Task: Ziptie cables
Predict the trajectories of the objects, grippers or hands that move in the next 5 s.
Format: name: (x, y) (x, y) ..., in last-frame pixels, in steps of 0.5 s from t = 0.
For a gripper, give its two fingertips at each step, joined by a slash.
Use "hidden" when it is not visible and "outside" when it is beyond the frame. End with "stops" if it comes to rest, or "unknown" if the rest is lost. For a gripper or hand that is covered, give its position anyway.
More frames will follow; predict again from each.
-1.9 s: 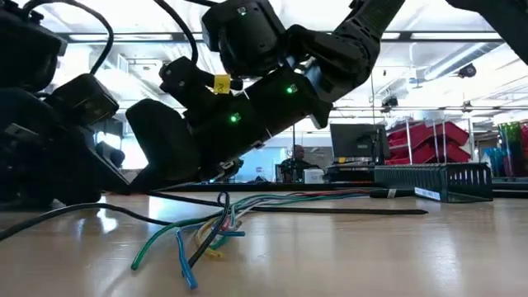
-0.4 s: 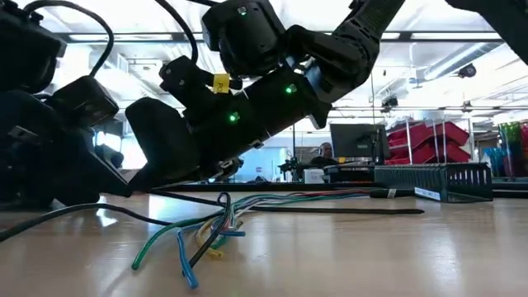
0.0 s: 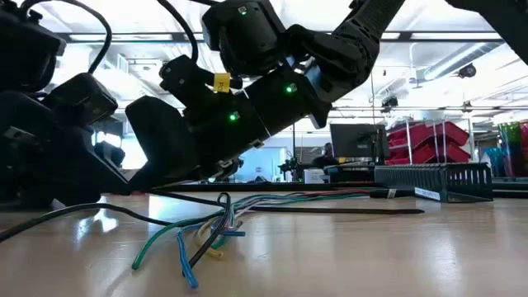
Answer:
black zip tie: (276, 210) (276, 210) (283, 210) (292, 208) (293, 208) (292, 207) (293, 207) (296, 208) (300, 213) stops
bundle of multicolored cables: (224, 216) (224, 216) (224, 216) (225, 217) (225, 218) (225, 218) (227, 219) (234, 223) (246, 226) (251, 224) (253, 222)
left gripper: (130, 193)/(126, 190) (130, 194)/(126, 191) (138, 191)/(132, 190) (158, 179)/(151, 179) (167, 174)/(158, 176) (168, 173)/(159, 176) (169, 170)/(161, 174) (173, 162)/(164, 167) (181, 127)/(173, 133) (192, 111)/(185, 119) (203, 103)/(197, 112)
right gripper: (130, 187)/(134, 186) (130, 188)/(134, 187) (142, 196)/(146, 191) (153, 188)/(158, 184) (157, 183)/(162, 179) (157, 181)/(162, 176) (157, 181)/(162, 177) (158, 189)/(163, 184) (152, 179)/(157, 175) (165, 158)/(170, 154) (184, 137)/(188, 132)

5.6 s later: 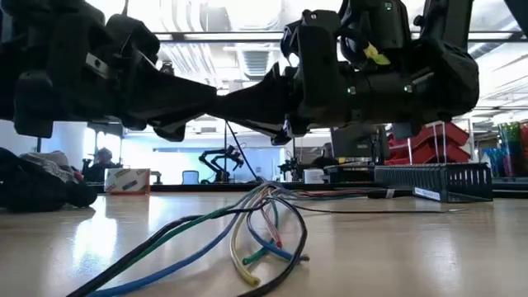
black zip tie: (301, 209) (301, 209) (300, 209) (301, 210) (314, 214) (314, 214) (314, 215) (316, 215) (318, 215) (323, 217) (326, 219)
left gripper: (217, 93)/(212, 104) (216, 91)/(211, 102) (215, 89)/(210, 99) (215, 88)/(211, 98) (220, 95)/(216, 104) (217, 96)/(214, 104) (219, 96)/(214, 104) (218, 99)/(214, 105) (218, 101)/(214, 106) (226, 112)/(222, 118) (229, 118)/(224, 124)
right gripper: (206, 111)/(210, 105) (206, 110)/(209, 104) (205, 109)/(208, 103) (205, 109)/(208, 103) (206, 113)/(209, 107) (206, 113)/(209, 107) (206, 114)/(210, 108) (206, 117)/(210, 111) (206, 120)/(210, 115) (208, 129)/(212, 123) (210, 137)/(213, 131)

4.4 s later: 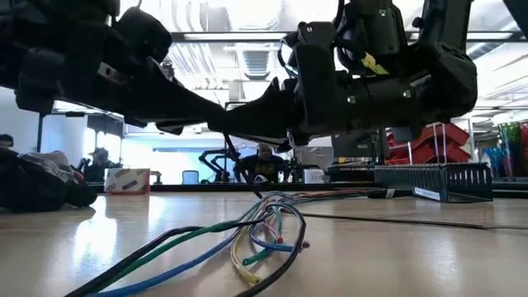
black zip tie: (322, 216) (326, 219) (328, 220) (328, 223) (327, 223) (329, 220) (334, 219) stops
bundle of multicolored cables: (257, 223) (257, 224) (257, 224) (259, 223) (262, 222) (271, 222) (281, 221) (286, 220) stops
left gripper: (225, 111)/(221, 116) (229, 117)/(224, 123) (229, 123)/(224, 127) (229, 118)/(224, 123) (219, 115)/(215, 120) (221, 108)/(214, 116) (239, 100)/(227, 110) (254, 108)/(237, 119) (259, 111)/(242, 124) (257, 104)/(241, 119) (256, 102)/(241, 118)
right gripper: (208, 127)/(211, 121) (210, 135)/(213, 130) (210, 142)/(214, 136) (211, 148)/(215, 142) (213, 152)/(216, 147) (220, 150)/(224, 149) (229, 148)/(235, 151) (233, 144)/(239, 150) (231, 143)/(242, 151) (216, 136)/(254, 150) (213, 134)/(257, 149)

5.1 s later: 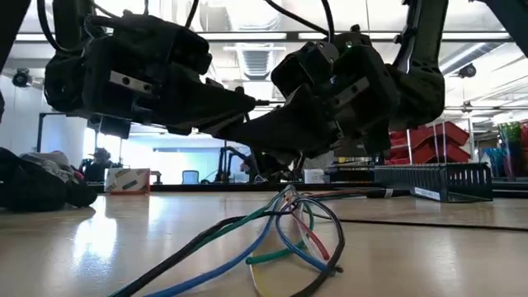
black zip tie: (337, 220) (337, 220) (337, 221) (335, 222) (332, 226) stops
bundle of multicolored cables: (287, 219) (287, 219) (287, 219) (288, 220) (290, 220) (291, 221) (293, 221) (296, 221) (297, 220) stops
right gripper: (213, 134)/(257, 149) (213, 135)/(257, 149) (219, 136)/(256, 148) (229, 133)/(253, 144) (231, 132)/(250, 141) (234, 130)/(247, 138) (235, 129)/(246, 137) (235, 127)/(245, 136) stops

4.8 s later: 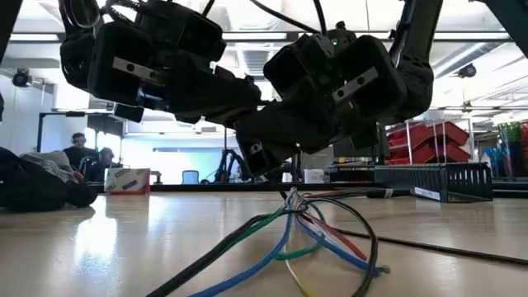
black zip tie: (331, 229) (331, 229) (331, 229) (334, 224) (335, 220) (334, 219) stops
bundle of multicolored cables: (301, 220) (301, 220) (305, 220) (327, 222) (342, 224) (342, 224) (342, 224) (341, 224) (343, 227) (342, 225) (339, 223)
left gripper: (261, 94)/(248, 111) (260, 94)/(247, 111) (265, 83)/(254, 104) (270, 81)/(259, 103) (271, 83)/(260, 105) (269, 83)/(258, 106) (267, 82)/(256, 106) (257, 79)/(242, 110) (264, 75)/(245, 113) (262, 71)/(243, 112) (257, 64)/(239, 107)
right gripper: (236, 124)/(246, 134) (236, 124)/(246, 134) (238, 123)/(247, 134) (244, 121)/(245, 133) (248, 119)/(243, 132) (248, 118)/(243, 131) (249, 119)/(244, 132) (247, 117)/(242, 130) (247, 121)/(242, 133) (245, 118)/(241, 131) (243, 109)/(239, 125)

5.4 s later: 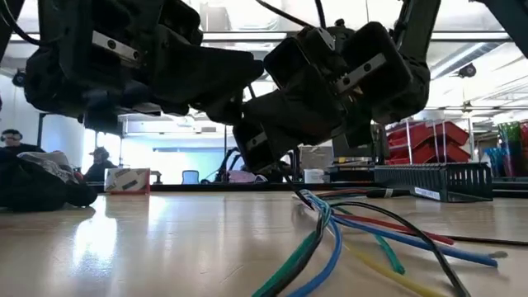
bundle of multicolored cables: (341, 225) (342, 226) (342, 225) (342, 223) (352, 227) (356, 228) (362, 228) stops
left gripper: (263, 68)/(238, 110) (264, 66)/(236, 112) (263, 67)/(232, 115) (262, 69)/(228, 117) (261, 66)/(225, 116) (259, 61)/(226, 111) (260, 54)/(229, 107) (259, 52)/(230, 107) (258, 51)/(230, 106) (263, 58)/(231, 108) (264, 57)/(231, 107)
right gripper: (243, 108)/(239, 126) (244, 109)/(239, 129) (241, 103)/(238, 124) (237, 98)/(236, 119) (237, 94)/(235, 115) (244, 93)/(236, 114) (252, 90)/(238, 112) stops

